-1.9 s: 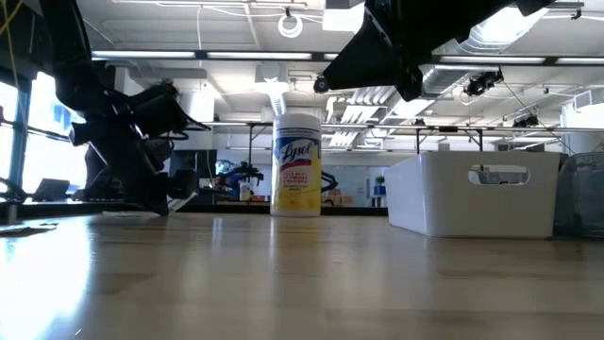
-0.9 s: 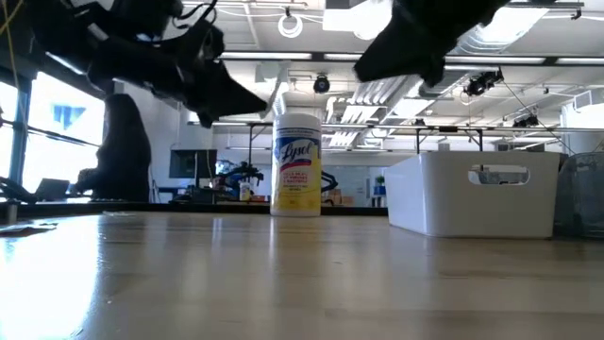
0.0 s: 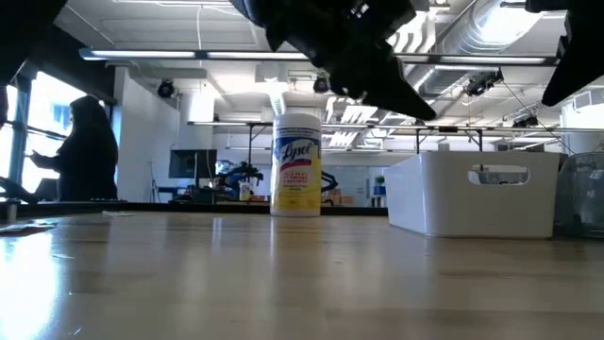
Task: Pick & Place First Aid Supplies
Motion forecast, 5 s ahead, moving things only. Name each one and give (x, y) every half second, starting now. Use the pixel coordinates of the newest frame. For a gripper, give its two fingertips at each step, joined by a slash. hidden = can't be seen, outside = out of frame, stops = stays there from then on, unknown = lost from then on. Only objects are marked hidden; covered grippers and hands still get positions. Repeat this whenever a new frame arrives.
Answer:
robot's left gripper: (431, 119)/(431, 119) (432, 172)/(432, 172) (434, 168)/(433, 170) (438, 114)/(436, 122) (319, 77)/(316, 77) (199, 145)/(194, 147) (154, 173)/(156, 176) (142, 193)/(149, 196) (128, 200)/(142, 203) (129, 210)/(136, 211) (134, 213)/(134, 213)
robot's right gripper: (544, 101)/(543, 104) (537, 92)/(535, 96) (527, 93)/(525, 97) (525, 92)/(524, 96) (518, 86)/(517, 90) (515, 83)/(514, 87) (502, 77)/(502, 82) (489, 82)/(489, 86) (478, 86)/(479, 88) stops

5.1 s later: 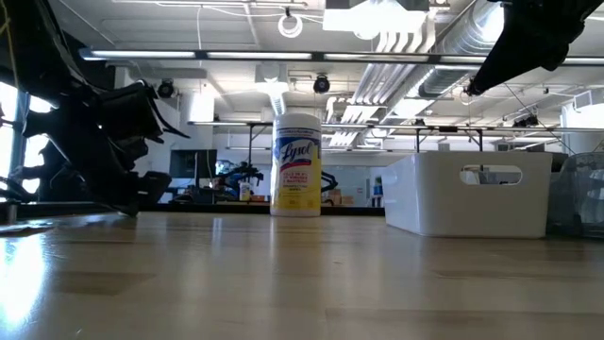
white wrapped bandage: (126, 213) (225, 173) (306, 137) (383, 121) (428, 155) hidden hidden hidden hidden hidden hidden
robot's left gripper: (138, 212)/(138, 212) (226, 163)/(226, 163) (295, 103)/(295, 103) (379, 95)/(379, 95) (427, 130)/(427, 130) (432, 146)/(439, 143) (404, 98)/(413, 93) (213, 92)/(217, 93) (59, 198)/(60, 202) (39, 200)/(39, 198) (3, 221)/outside
robot's right gripper: (474, 85)/(475, 88) (466, 77)/(467, 80) (453, 60)/(453, 64) (483, 39)/(479, 45) (494, 31)/(490, 38) (487, 28)/(483, 36) (488, 28)/(484, 36) (485, 24)/(482, 32) (479, 23)/(476, 30) (473, 25)/(471, 32) (473, 24)/(471, 31)

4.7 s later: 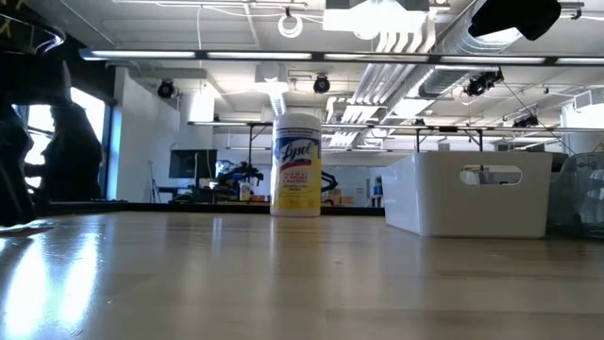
white wrapped bandage: (25, 228) (31, 226) (37, 224) (153, 125) (326, 71) (417, 117) (445, 159) hidden hidden hidden hidden
robot's left gripper: (25, 213)/(8, 216) (1, 225)/outside (11, 238)/(10, 239) (137, 85)/(137, 85) (318, 38)/(318, 38) (431, 87)/(431, 87) (452, 151)/(452, 151) (450, 168)/(457, 166) (444, 108)/(452, 102) (283, 92)/(283, 91) outside
robot's right gripper: (473, 24)/(471, 31) (473, 24)/(470, 31) (472, 23)/(470, 31) (471, 22)/(469, 29) (471, 21)/(469, 28) (500, 18)/(496, 27) (500, 18)/(495, 27) (499, 17)/(494, 26) (497, 16)/(492, 25) (495, 15)/(491, 24) (478, 22)/(475, 29)

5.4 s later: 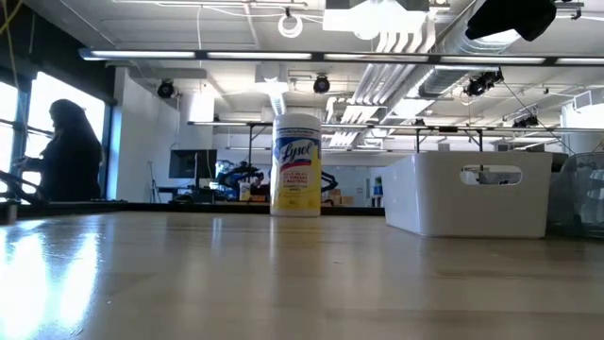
beige wrapped bandage: hidden hidden hidden (367, 136) (406, 110) (442, 94) hidden hidden hidden hidden hidden
robot's left gripper: outside outside outside (242, 147)/(242, 147) (393, 69)/(393, 69) (439, 118)/(439, 118) (437, 169)/(442, 170) (447, 76)/(458, 68) (290, 73)/(289, 63) (64, 145)/(61, 142) outside
robot's right gripper: (469, 29)/(467, 35) (467, 26)/(466, 33) (467, 25)/(465, 32) (483, 23)/(479, 31) (517, 1)/(510, 12) outside/(502, 9) outside/(502, 9) (505, 0)/(499, 10) outside/(496, 4) outside/(487, 4) outside

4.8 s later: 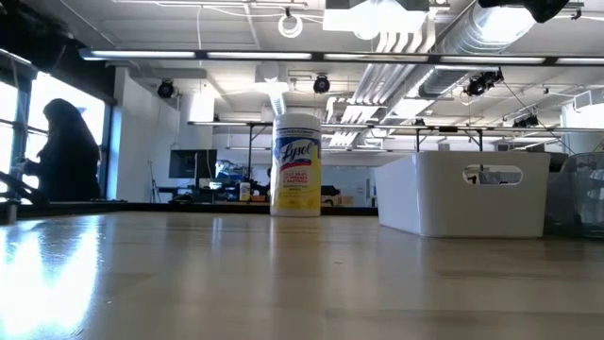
robot's left gripper: outside outside outside (41, 191)/(24, 194) outside outside (40, 219)/(28, 218) (133, 152)/(123, 145) (95, 191)/(91, 192) (100, 216)/(105, 217) (104, 218)/(108, 219)
robot's right gripper: outside/(482, 1) outside outside outside outside outside outside/(473, 2) stops

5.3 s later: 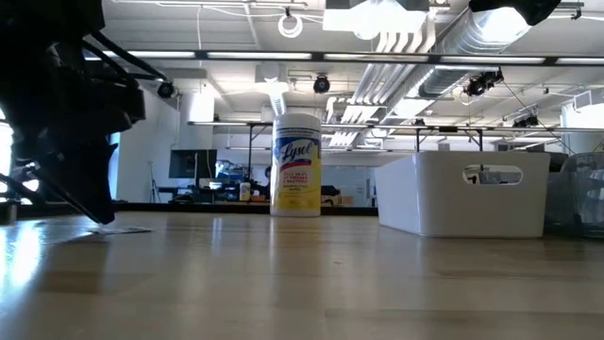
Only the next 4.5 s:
square printed wipe packet: (119, 230) (119, 228) (116, 224) (171, 177) (264, 99) (311, 54) (326, 36) (331, 32) (364, 41) (440, 57)
robot's left gripper: (106, 214)/(111, 215) (92, 229)/(101, 232) (95, 232)/(96, 233) (133, 202)/(134, 202) (245, 113)/(246, 111) (294, 78)/(294, 75) (319, 53)/(319, 49) (325, 59)/(325, 56) (326, 64)/(328, 50) (248, 153)/(254, 136)
robot's right gripper: outside/(471, 5) outside/(471, 5) outside/(471, 5) outside/(470, 5) (460, 1)/(456, 8) outside (340, 18)/(328, 23) (330, 27)/(329, 27) (328, 13)/(328, 13) (410, 29)/(410, 29)

